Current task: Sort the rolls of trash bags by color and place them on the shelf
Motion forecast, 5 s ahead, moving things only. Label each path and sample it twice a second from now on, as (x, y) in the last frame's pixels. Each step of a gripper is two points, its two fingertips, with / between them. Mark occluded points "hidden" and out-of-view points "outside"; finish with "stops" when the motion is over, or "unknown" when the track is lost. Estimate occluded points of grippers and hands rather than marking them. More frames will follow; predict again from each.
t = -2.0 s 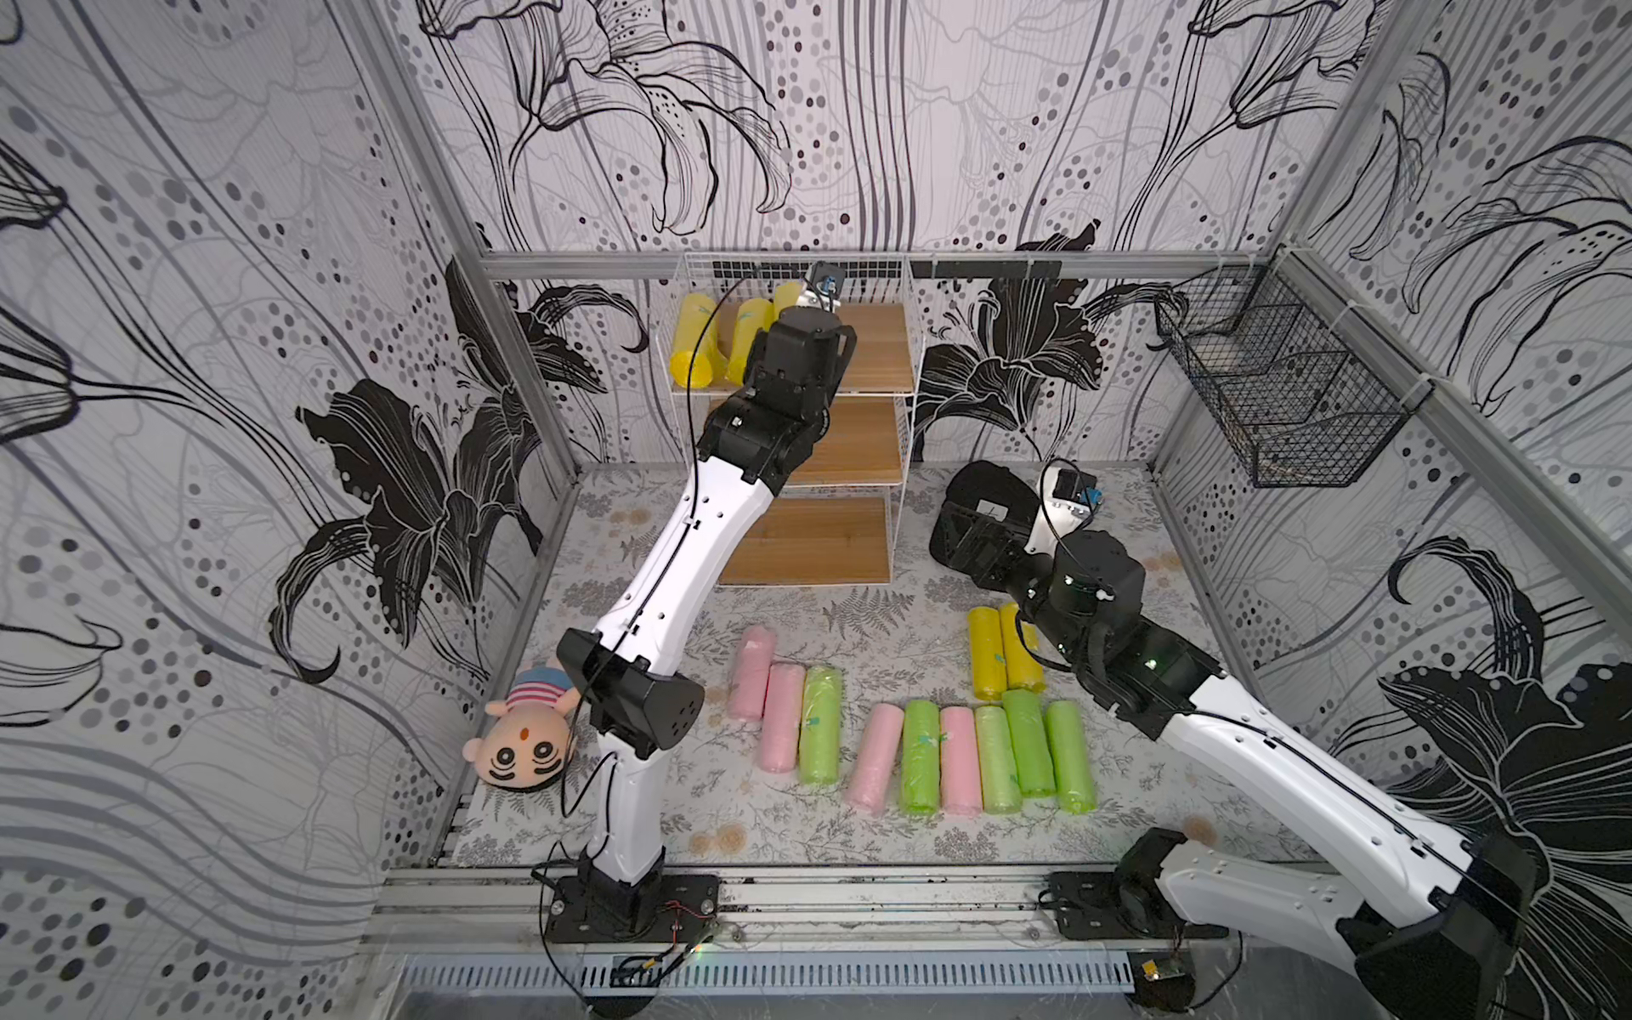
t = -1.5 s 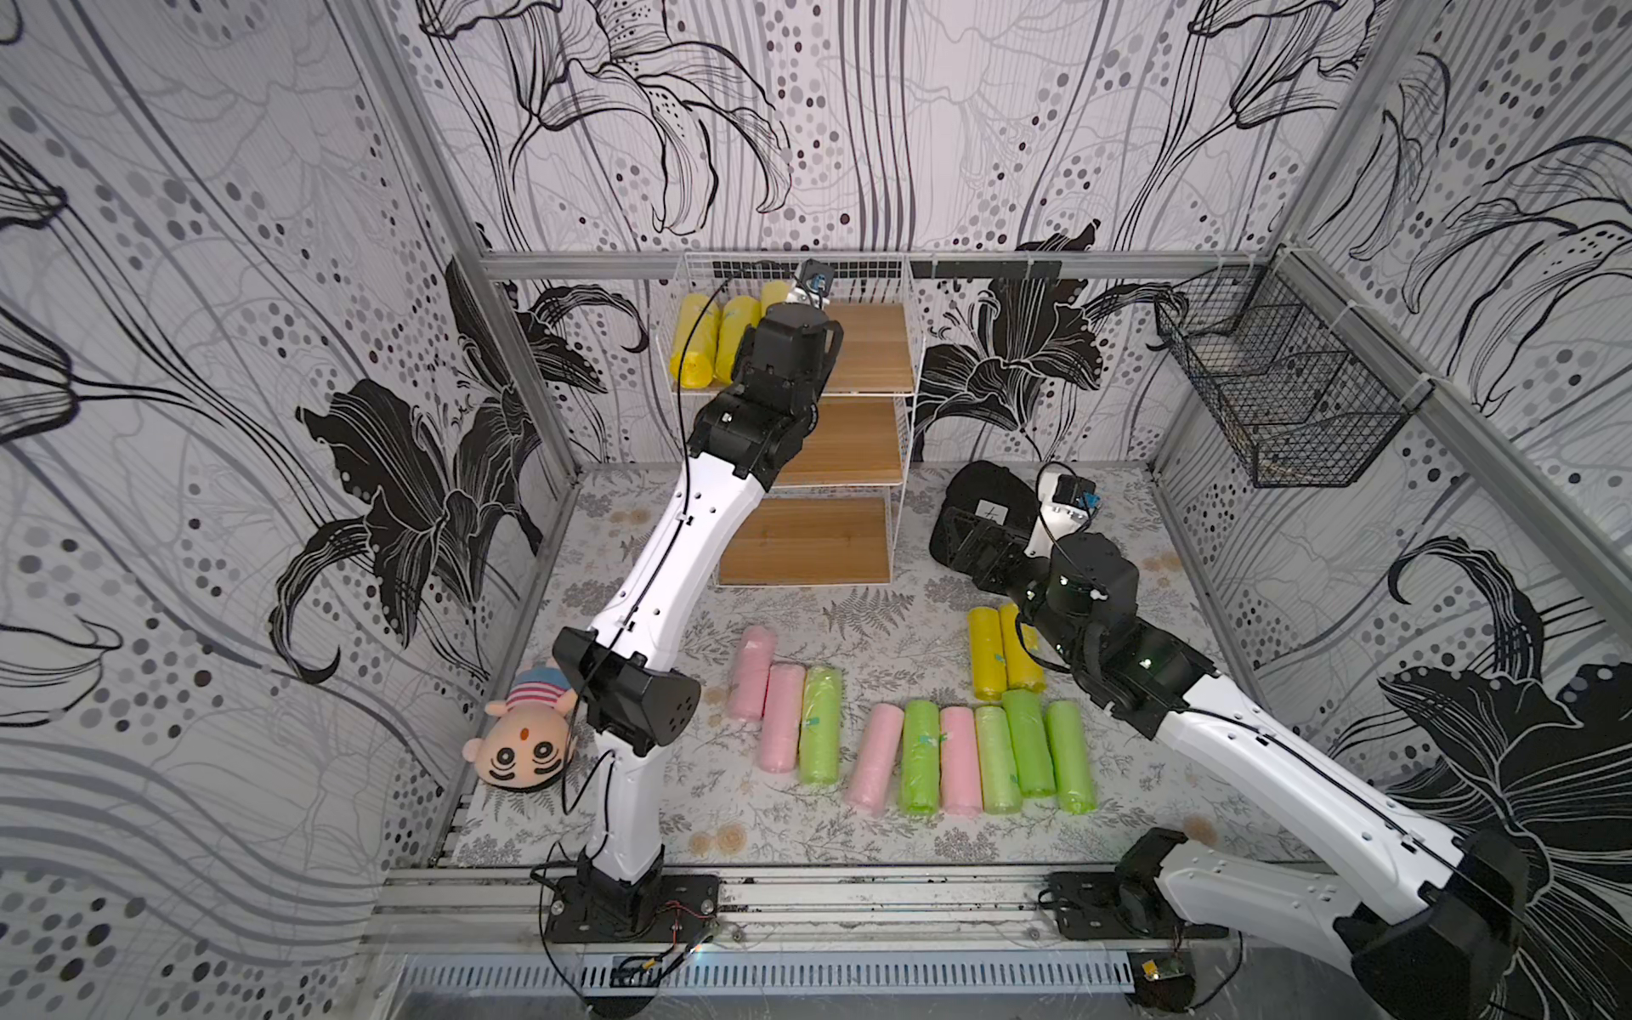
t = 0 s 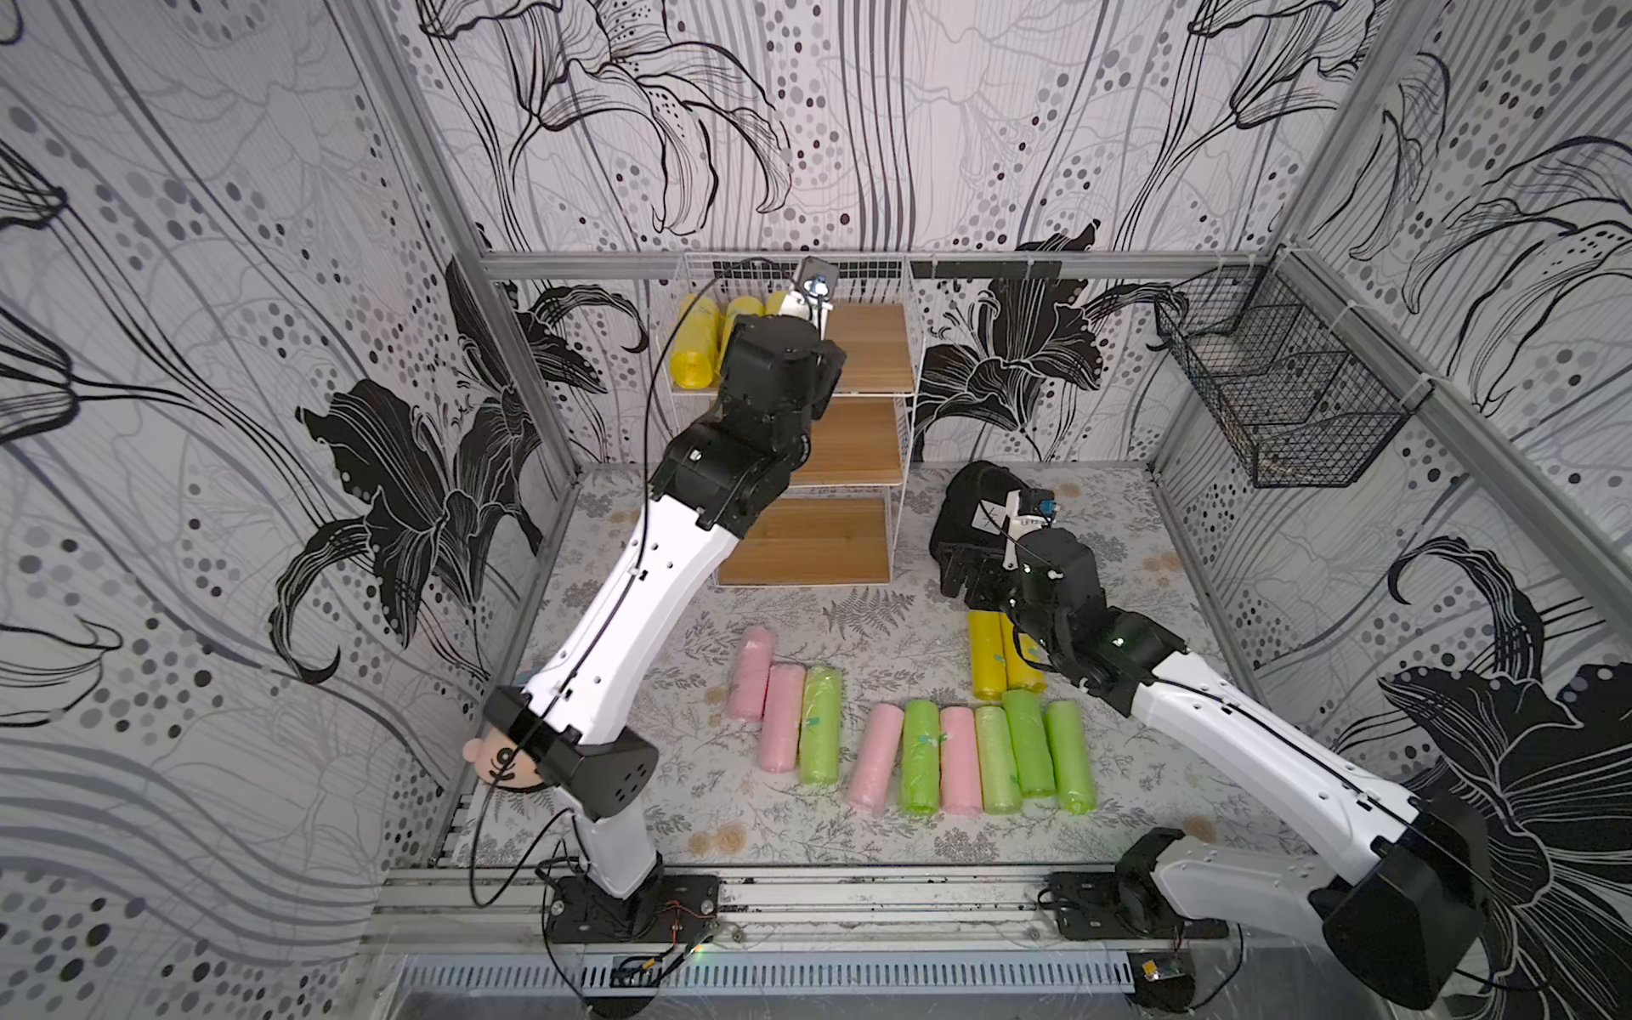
yellow trash bag roll: (987, 650) (987, 650) (987, 650) (987, 650) (987, 650) (985, 651) (983, 652) (978, 653) (953, 600) (926, 561) (903, 538)
left gripper: (755, 354)/(831, 357) (771, 463)/(820, 462) (788, 551)/(820, 550) (798, 579)/(826, 578) (802, 590)/(828, 589) (806, 592)/(832, 593) (811, 593)/(836, 595) (813, 594)/(841, 597) (802, 587)/(836, 585) (808, 574)/(846, 568) (826, 558)/(864, 551)
right gripper: (943, 556)/(946, 592) (934, 567)/(936, 604) (929, 579)/(932, 617) (931, 586)/(935, 626) (925, 595)/(934, 631) (938, 611)/(959, 634) (946, 631)/(984, 633) (953, 639)/(994, 631) (935, 568)/(966, 579) (918, 518)/(944, 546) (905, 492)/(928, 530)

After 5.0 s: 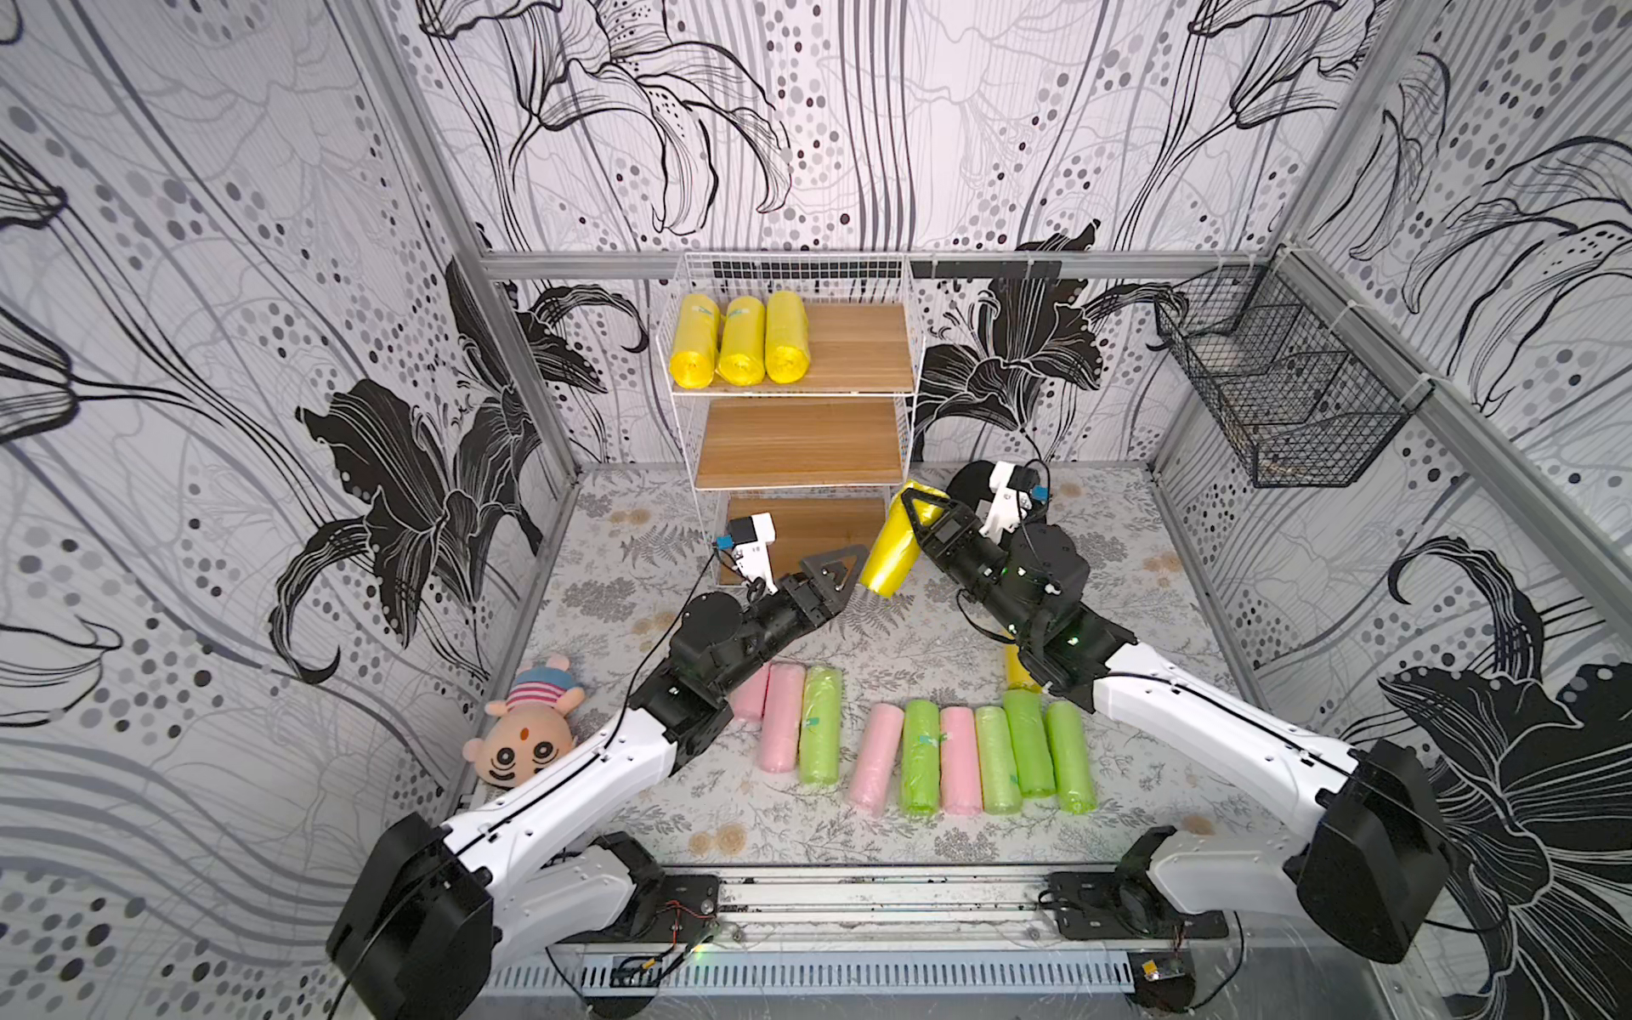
yellow trash bag roll: (903, 538) (888, 524) (879, 510) (873, 510) (872, 512) (857, 485) (847, 430) (848, 368) (834, 329) (816, 329) (819, 331)
left gripper: (826, 558)/(864, 551) (837, 545)/(873, 541) (838, 531)/(873, 529) (835, 524)/(868, 519) (832, 524)/(864, 519) (819, 501)/(851, 496) (817, 446)/(852, 444) (828, 382)/(866, 385) (821, 339)/(862, 344) (801, 334)/(841, 342) (796, 326)/(857, 342)
right gripper: (905, 492)/(928, 530) (897, 481)/(914, 520) (894, 467)/(907, 510) (886, 469)/(901, 512) (881, 466)/(900, 513) (912, 455)/(928, 509) (936, 463)/(948, 519) (941, 488)/(952, 537) (946, 502)/(956, 548) (946, 507)/(956, 551) (954, 515)/(961, 556)

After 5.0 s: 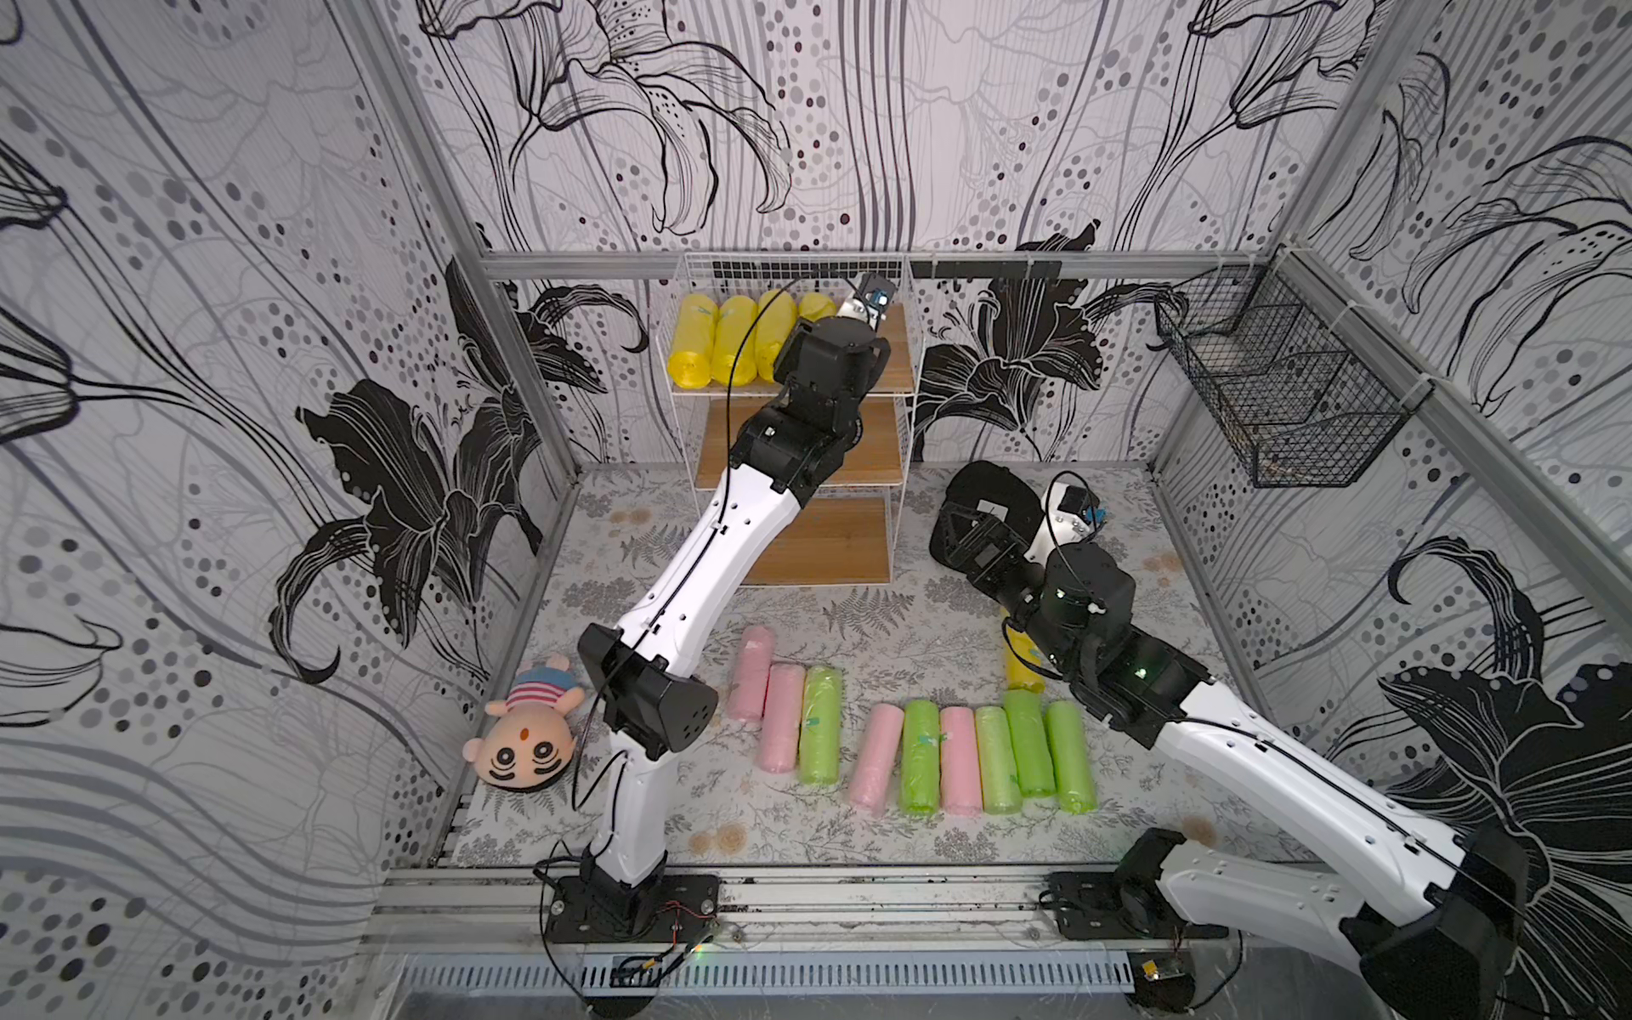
yellow trash bag roll: (1020, 645) (1020, 645) (1020, 645) (1020, 645) (1020, 645) (1018, 643) (994, 597) (965, 552) (969, 534) (959, 517) (907, 451)
left gripper: (796, 326)/(857, 342) (796, 316)/(878, 345) (796, 352)/(870, 367) (805, 468)/(851, 466) (830, 554)/(863, 560) (848, 563)/(878, 573) (858, 557)/(891, 560) (880, 553)/(917, 550) (903, 549)/(936, 547) (907, 532)/(940, 531) (863, 476)/(897, 473)
right gripper: (954, 515)/(961, 556) (962, 539)/(961, 578) (975, 552)/(974, 590) (982, 578)/(1006, 598) (990, 613)/(1037, 615) (999, 621)/(1041, 621) (989, 567)/(1017, 586) (976, 518)/(996, 555) (985, 499)/(1000, 540) (991, 497)/(1004, 538) (1000, 495)/(1010, 537)

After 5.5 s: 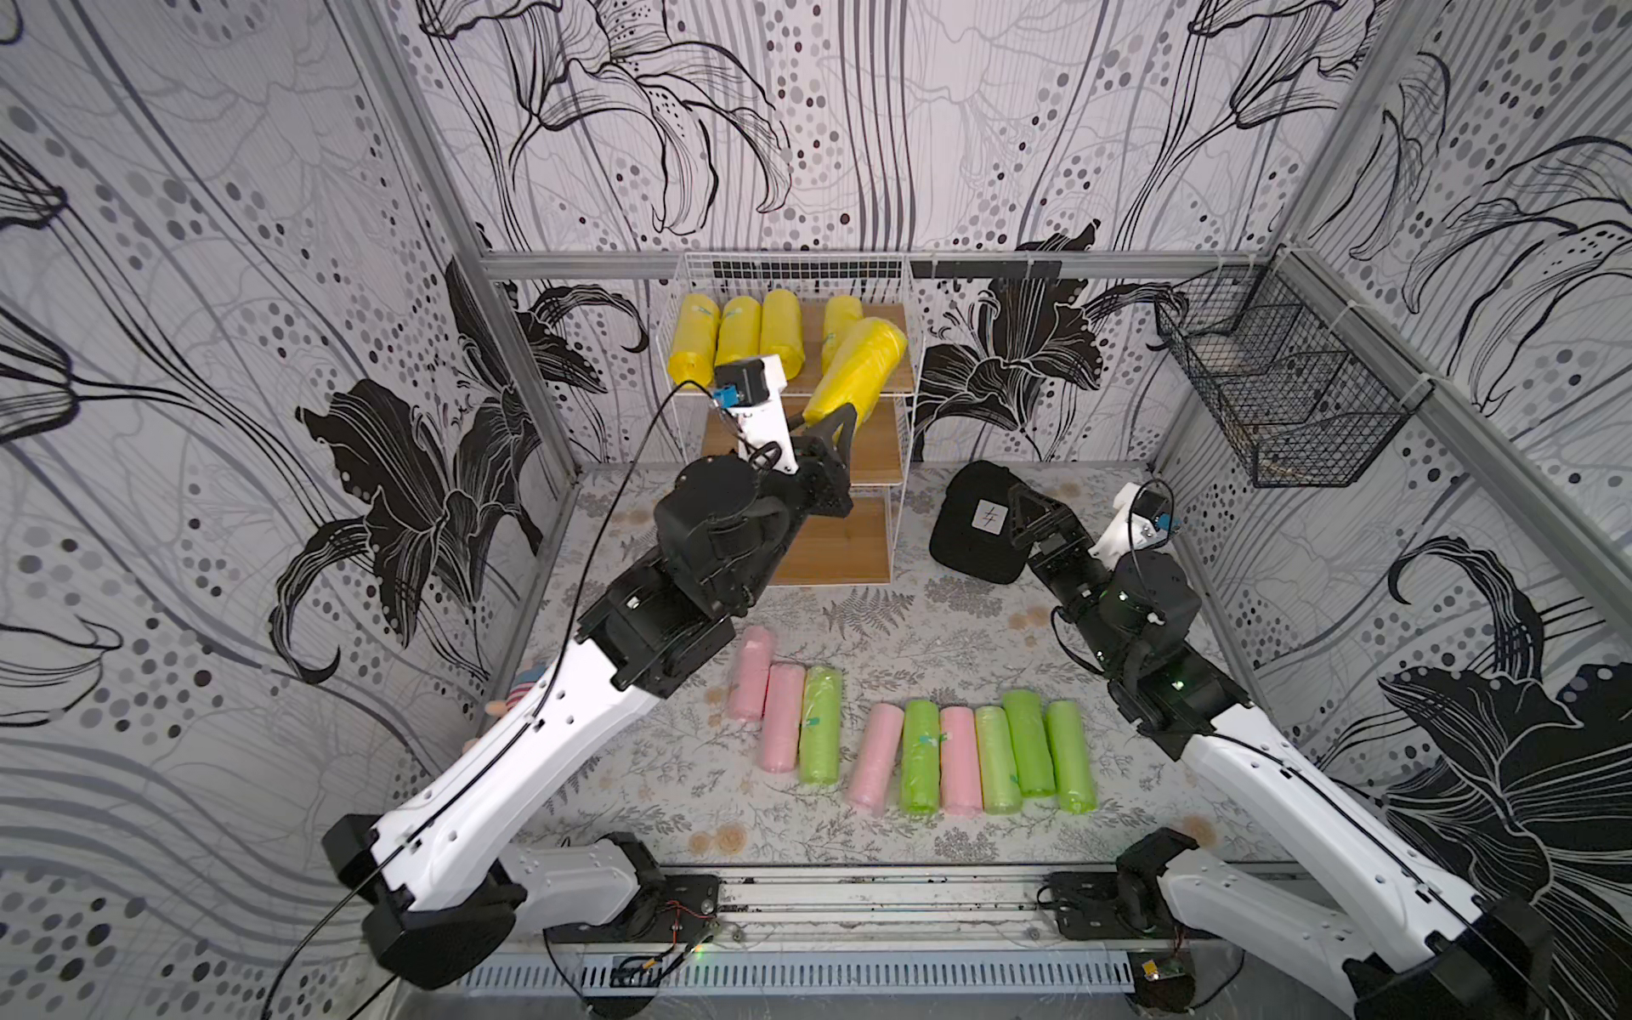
yellow trash bag roll: (852, 380) (895, 352) (880, 324) (868, 318) (870, 320) (879, 326) stops
left gripper: (816, 416)/(852, 411) (875, 375)/(915, 382) (864, 342)/(905, 347) (853, 332)/(894, 337) (847, 331)/(898, 337) (844, 334)/(911, 341) (840, 352)/(928, 379) (793, 529)/(836, 531) (731, 622)/(762, 624) (728, 655)/(761, 657) (733, 674)/(766, 676)
right gripper: (1010, 492)/(1017, 535) (1010, 495)/(1017, 538) (1017, 495)/(1025, 541) (1023, 497)/(1029, 544) (1025, 497)/(1030, 546) (1025, 497)/(1030, 546) (1007, 508)/(1013, 552) (912, 616)/(926, 646) (838, 682)/(854, 715) (831, 678)/(846, 711) (829, 672)/(844, 705)

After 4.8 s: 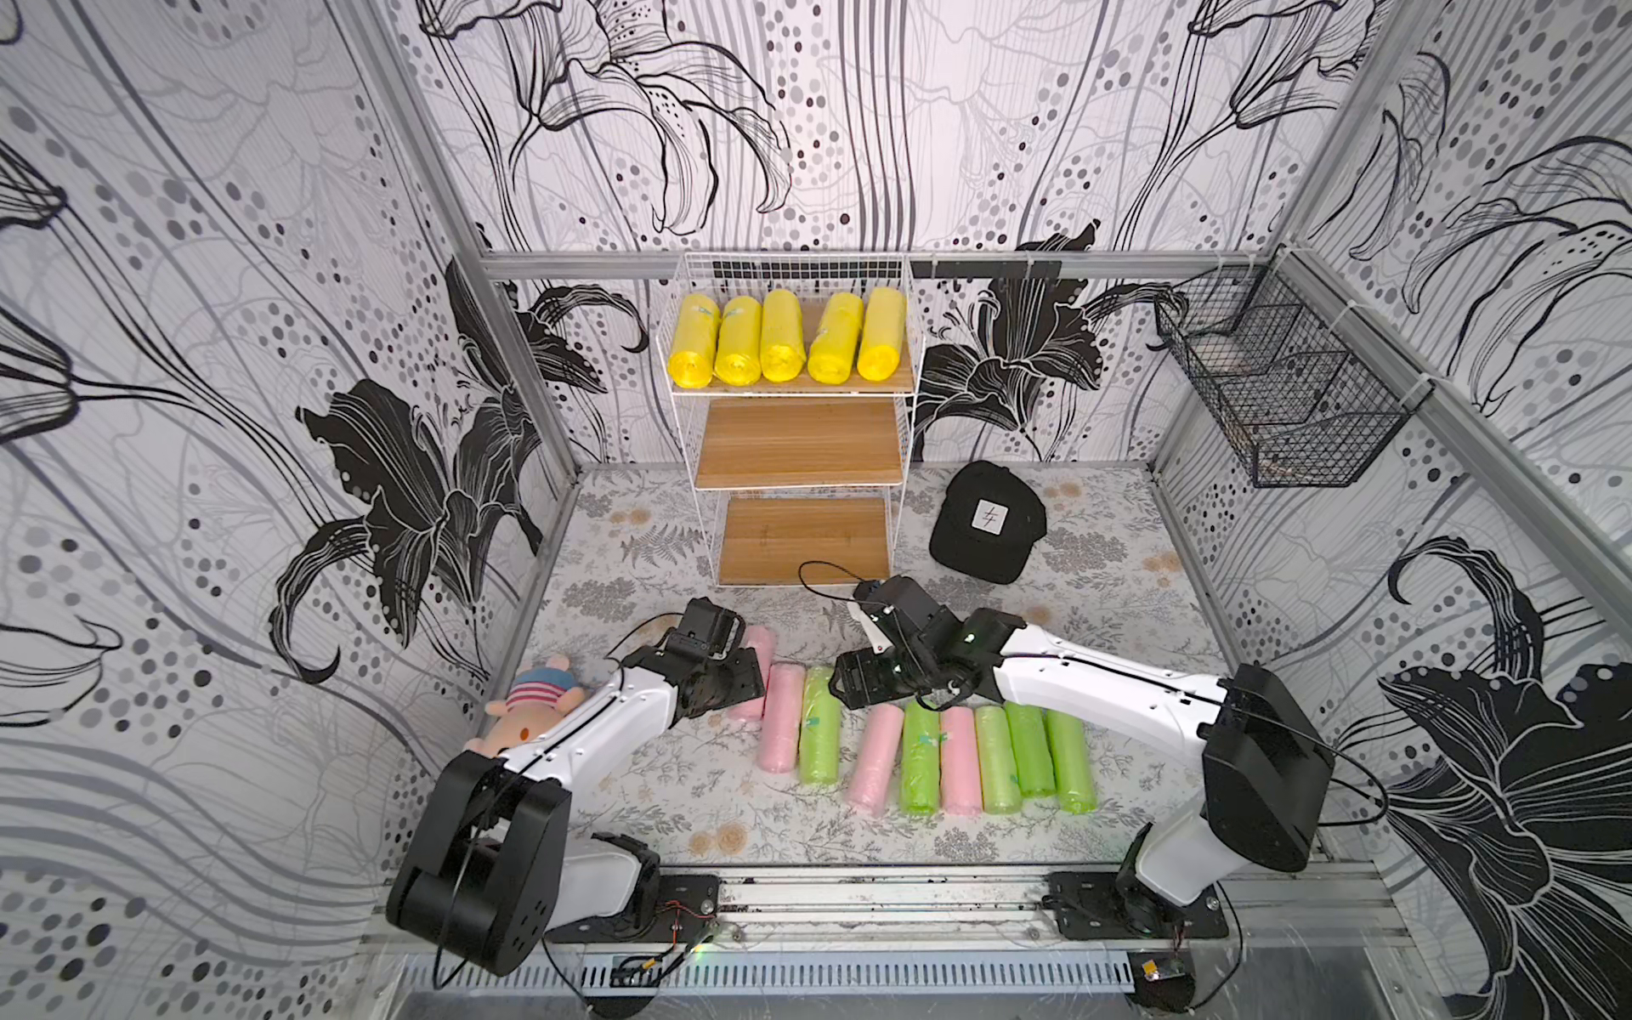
pink trash bag roll: (750, 671) (744, 667) (747, 646) (809, 622) (829, 630) (830, 600) (832, 570) (834, 541) (834, 542) (791, 508) (755, 472)
left gripper: (729, 671)/(762, 673) (728, 674)/(763, 678) (730, 663)/(769, 667) (788, 641)/(826, 644) (806, 645)/(847, 650) (805, 616)/(843, 619) (804, 587)/(840, 587) (803, 558)/(836, 556) (798, 553)/(831, 551) (759, 526)/(791, 520) (729, 492)/(762, 487)
right gripper: (829, 673)/(844, 706) (829, 665)/(843, 696) (829, 631)/(842, 657) (821, 584)/(850, 604) (821, 586)/(852, 604) (833, 559)/(862, 581) (845, 532)/(872, 558) (857, 505)/(882, 535) (855, 503)/(882, 537) (871, 496)/(896, 533) (884, 498)/(907, 535)

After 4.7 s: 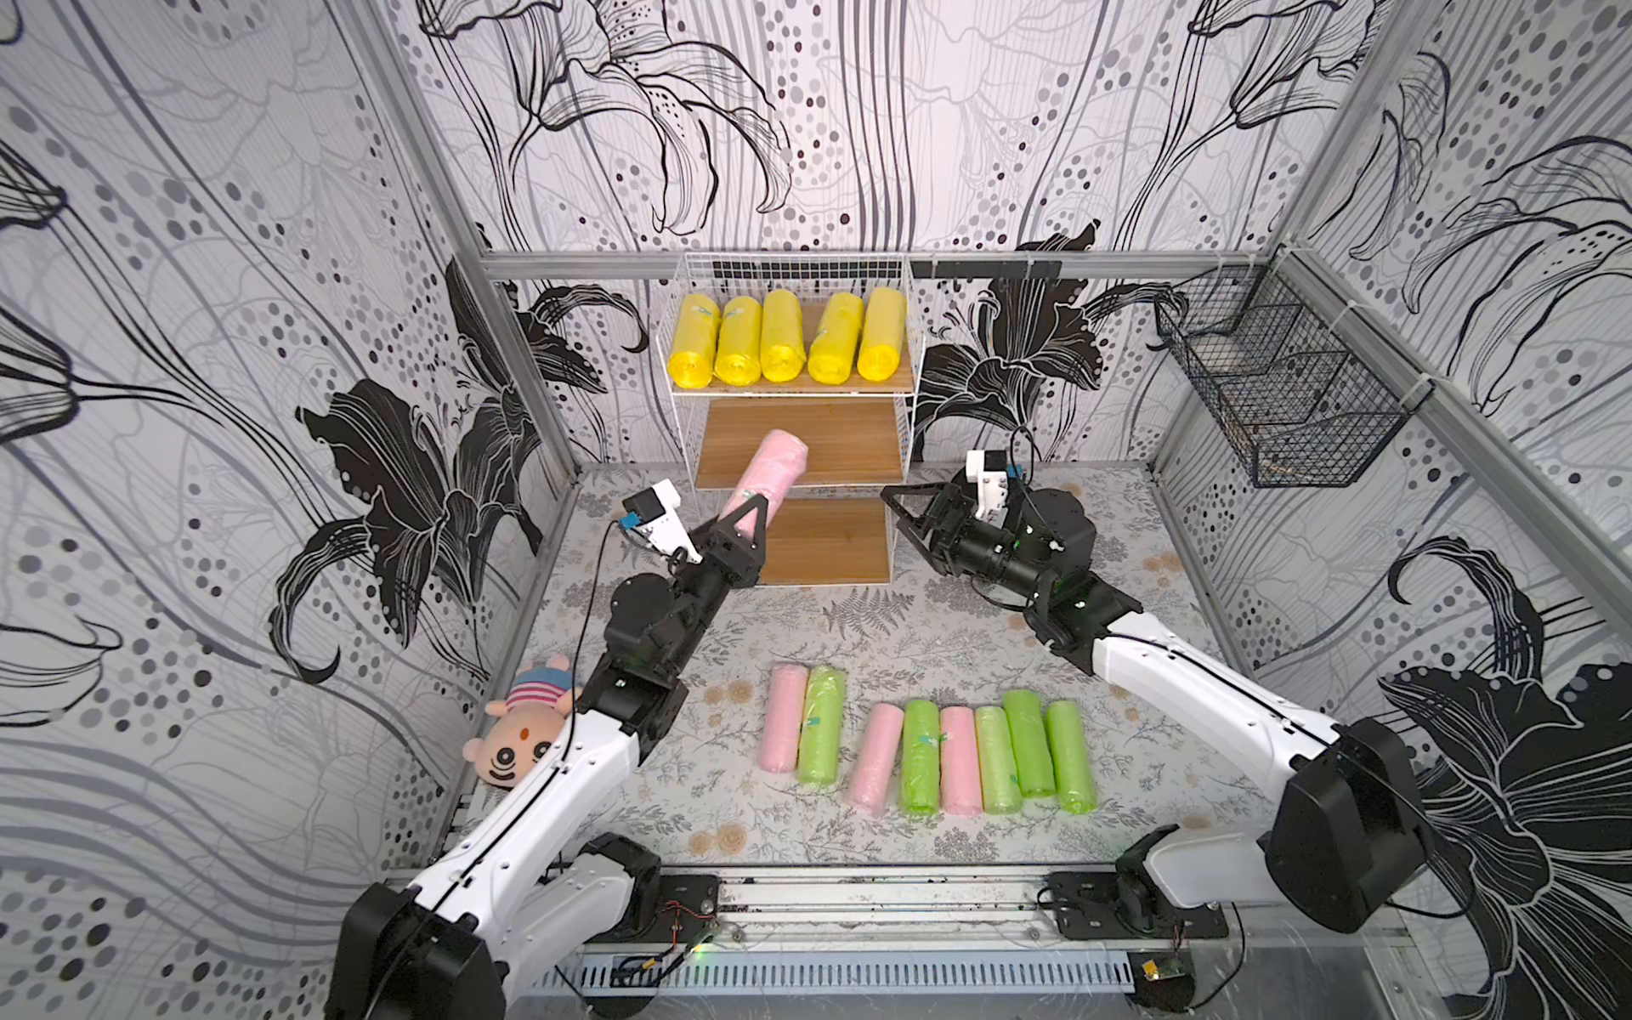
pink trash bag roll: (762, 484) (750, 463) (737, 442) stops
pink trash bag roll: (780, 717) (780, 717) (780, 717) (780, 717) (780, 717) (780, 717) (780, 717) (784, 712) (779, 681) (807, 657) (834, 637)
left gripper: (734, 507)/(765, 500) (726, 482)/(760, 479) (717, 456)/(754, 457) (706, 449)/(757, 450) (704, 482)/(748, 476) (727, 599)/(760, 602) (754, 699)/(785, 706) (766, 721)/(799, 727) (759, 703)/(795, 708) (782, 681)/(821, 689) (806, 663)/(844, 673)
right gripper: (882, 492)/(905, 530) (884, 502)/(908, 538) (886, 511)/(912, 545) (889, 518)/(914, 551) (890, 540)/(914, 570) (829, 630)/(847, 655) (846, 634)/(862, 660) (851, 639)/(869, 667) (837, 630)/(857, 650) (825, 620)/(853, 639) (824, 609)/(857, 630)

